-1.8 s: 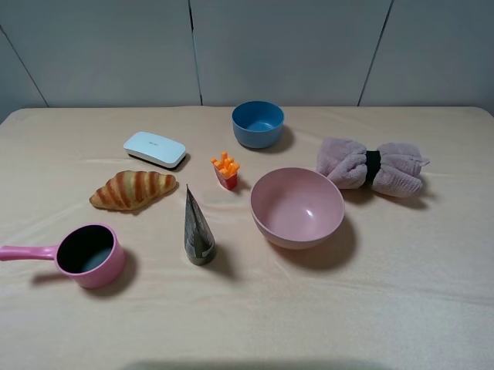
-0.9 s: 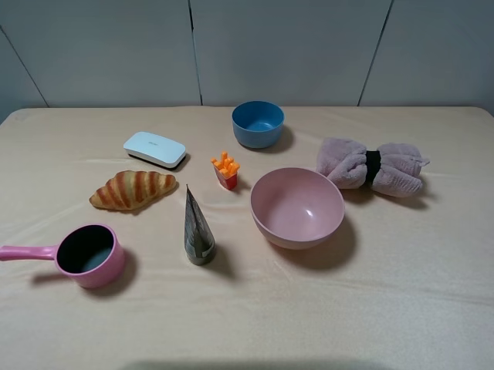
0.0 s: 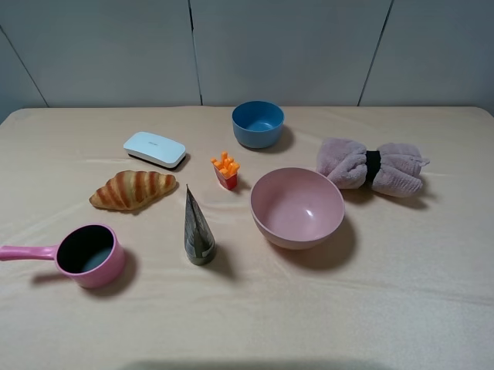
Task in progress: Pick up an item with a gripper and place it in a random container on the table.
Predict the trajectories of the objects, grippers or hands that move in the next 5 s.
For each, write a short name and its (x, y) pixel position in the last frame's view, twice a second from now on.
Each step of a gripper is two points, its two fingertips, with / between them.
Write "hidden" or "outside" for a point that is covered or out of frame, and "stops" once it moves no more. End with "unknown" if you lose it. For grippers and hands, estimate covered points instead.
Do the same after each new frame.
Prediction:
black robot gripper: outside outside (420, 130)/(485, 104) (321, 128)/(388, 101) (263, 155)/(333, 129) (205, 182)/(278, 156) (175, 200)/(247, 178) (168, 214)/(236, 194) (172, 231)/(236, 211) (173, 239)/(235, 220) (182, 242)/(228, 228)

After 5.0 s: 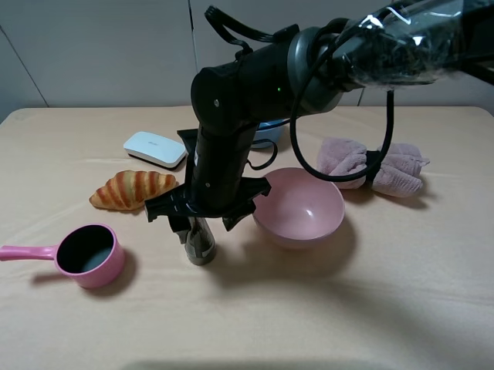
black cosmetic tube: (198, 230) (202, 229) (202, 228) (203, 217) (204, 205) (225, 189) (260, 176) (289, 160) (296, 163) (299, 171) (299, 188)
black robot gripper: (183, 243)/(228, 229) (196, 238)/(210, 234) (196, 237)/(210, 233) (196, 226)/(211, 221) (197, 215)/(212, 210) (218, 197)/(233, 192) (253, 185)/(268, 179) (282, 170)/(297, 164) (289, 174)/(303, 168) (292, 183)/(305, 177) (291, 200)/(304, 194)

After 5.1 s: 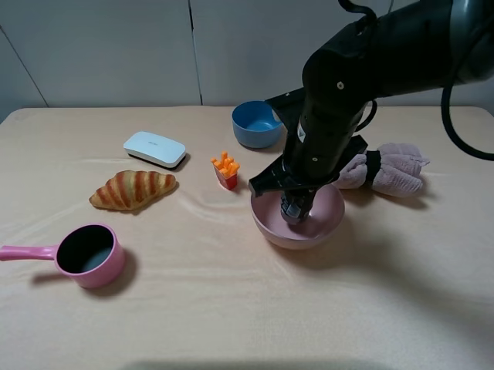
black robot gripper: (290, 204)/(303, 198) (290, 211)/(305, 205) (276, 216)/(321, 196) (274, 211)/(330, 187) (287, 193)/(351, 170) (315, 193)/(386, 166) (351, 210)/(428, 178) (375, 203)/(449, 167) outside outside outside

